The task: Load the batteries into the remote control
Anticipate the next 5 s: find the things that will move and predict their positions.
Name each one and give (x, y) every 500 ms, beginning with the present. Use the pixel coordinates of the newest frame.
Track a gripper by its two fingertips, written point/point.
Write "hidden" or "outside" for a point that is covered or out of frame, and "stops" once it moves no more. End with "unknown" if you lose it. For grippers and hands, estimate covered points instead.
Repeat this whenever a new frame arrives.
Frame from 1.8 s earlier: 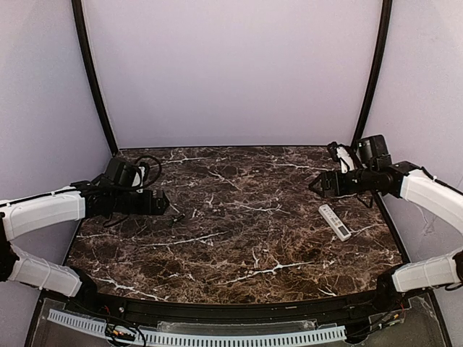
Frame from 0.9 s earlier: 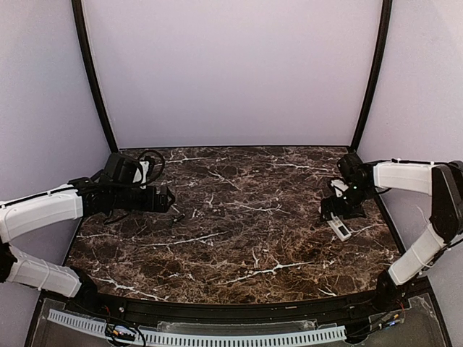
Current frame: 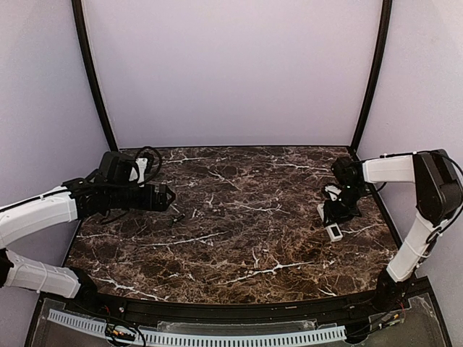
white remote control: (330, 222) (304, 220) (272, 232) (255, 260) (245, 274) (243, 276) (244, 279) (247, 281) (246, 251) (247, 228) (251, 230)
robot's left gripper: (150, 194)/(175, 197) (153, 182)/(176, 192) (192, 206)/(201, 247) (222, 226)/(217, 261) (226, 239)/(218, 267) (230, 253)/(221, 273) (231, 260)/(225, 271) (231, 265)/(227, 273) (231, 253)/(230, 264) (231, 236)/(230, 245) (238, 239)/(237, 246)
robot's right gripper: (324, 225)/(335, 223) (301, 227)/(308, 226) (269, 233)/(272, 232) (255, 265)/(256, 263) (245, 279)/(247, 277) (242, 280)/(243, 278) (240, 281)/(242, 279) (241, 274)/(245, 268) (300, 181)/(294, 163) (288, 217)/(280, 200) (273, 231)/(268, 221)

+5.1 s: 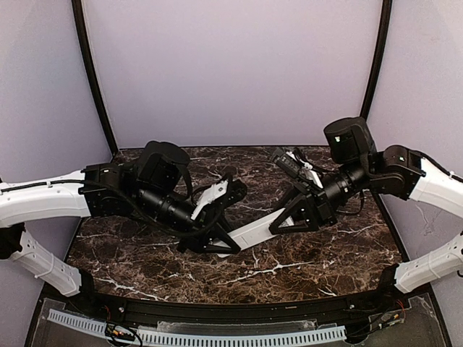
white remote control: (252, 232) (251, 234) (254, 218) (271, 223) (263, 227) (258, 238) (257, 243) (254, 246) (247, 253) stops
white battery cover: (231, 245) (229, 248) (223, 227) (207, 235) (206, 236) hidden hidden hidden hidden hidden hidden
robot's left gripper: (239, 242)/(238, 249) (237, 236)/(236, 250) (208, 203)/(213, 220) (190, 211)/(205, 219) (206, 218)/(219, 244) (230, 230)/(237, 254) (242, 239)/(246, 261) (240, 241)/(245, 255) (230, 252)/(236, 264) (231, 258)/(241, 266) (233, 255)/(251, 268)
robot's right gripper: (271, 231)/(267, 223) (267, 229)/(266, 224) (271, 212)/(272, 210) (279, 218)/(283, 218) (275, 221)/(277, 221) (271, 233)/(272, 233) (269, 237)/(269, 237) (266, 238)/(267, 238) (269, 222)/(277, 224) (289, 198)/(305, 196) (293, 198)/(308, 195)

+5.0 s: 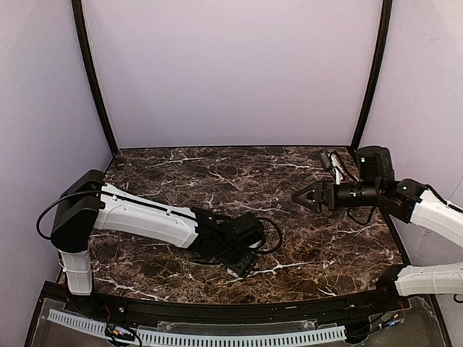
robot's left gripper: (233, 254)/(252, 268) (203, 207)/(233, 220) (160, 206)/(180, 211) (164, 212)/(174, 214) (169, 217)/(175, 219) (169, 220)/(173, 222) (168, 221)/(171, 222) (170, 217)/(173, 218) (169, 218)/(171, 219) (179, 205)/(182, 206) (191, 224)/(194, 225)
robot's right gripper: (293, 197)/(308, 195) (294, 194)/(310, 190) (287, 208)/(302, 202) (284, 214)/(297, 207) (283, 215)/(296, 208) (283, 216)/(296, 209) (283, 215)/(296, 209) (283, 215)/(296, 210) (283, 215)/(296, 209) (280, 227)/(292, 224) (257, 220)/(266, 220)

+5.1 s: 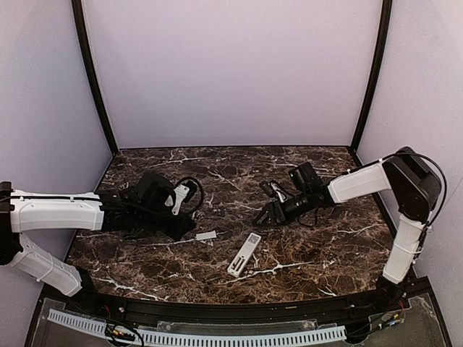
robot's left gripper: (192, 224)/(195, 226) (192, 227)/(194, 228) (199, 235)/(201, 237) (228, 251)/(229, 254) (233, 255)/(234, 258) (232, 256)/(233, 259) (231, 257)/(232, 261) (228, 254)/(231, 261) (226, 249)/(230, 261) (215, 248)/(220, 259) (211, 253)/(217, 262)
robot's right gripper: (253, 225)/(263, 224) (242, 226)/(248, 227) (254, 241)/(259, 241) (259, 238)/(268, 239) (265, 243)/(274, 243) (267, 246)/(276, 247) (267, 247)/(276, 247) (267, 247)/(276, 247) (268, 246)/(276, 247) (267, 241)/(272, 240) (248, 252)/(253, 251)

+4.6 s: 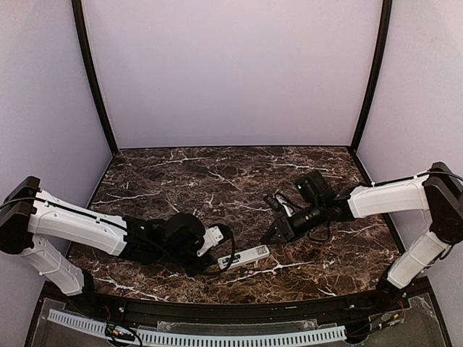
robot's left gripper: (210, 251)/(216, 262) (213, 253)/(219, 262) (209, 258)/(216, 269) (211, 260)/(217, 270) (211, 260)/(217, 270) (210, 261)/(216, 271) (210, 261)/(216, 271) (210, 262)/(216, 272) (210, 262)/(216, 272) (211, 258)/(217, 270) (220, 246)/(226, 259)
robot's right gripper: (261, 243)/(266, 242) (245, 252)/(249, 251) (239, 255)/(243, 254) (237, 257)/(241, 256) (235, 257)/(238, 257) (236, 258)/(239, 257) (237, 256)/(241, 255) (237, 257)/(240, 256) (235, 258)/(238, 257) (232, 255)/(240, 253) (242, 243)/(250, 242)

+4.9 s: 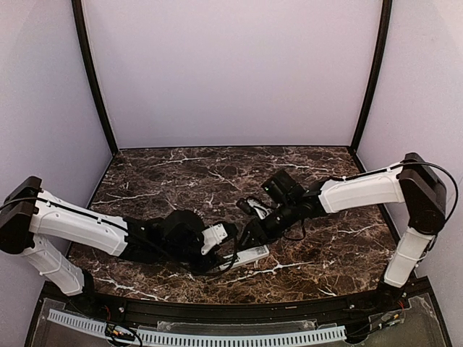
robot's left gripper: (219, 248)/(225, 261) (224, 249)/(228, 262) (225, 251)/(228, 262) (225, 253)/(228, 261) (224, 247)/(229, 260) (233, 233)/(238, 244) (227, 238)/(235, 245) (219, 240)/(228, 248) (217, 242)/(225, 250) (219, 247)/(227, 254) (229, 249)/(235, 256)
robot's right gripper: (239, 247)/(247, 245) (254, 246)/(262, 244) (253, 246)/(261, 245) (253, 247)/(261, 246) (255, 247)/(263, 246) (261, 251)/(268, 250) (259, 250)/(266, 249) (256, 240)/(265, 239) (259, 251)/(265, 251) (256, 265)/(262, 263) (254, 265)/(259, 264)

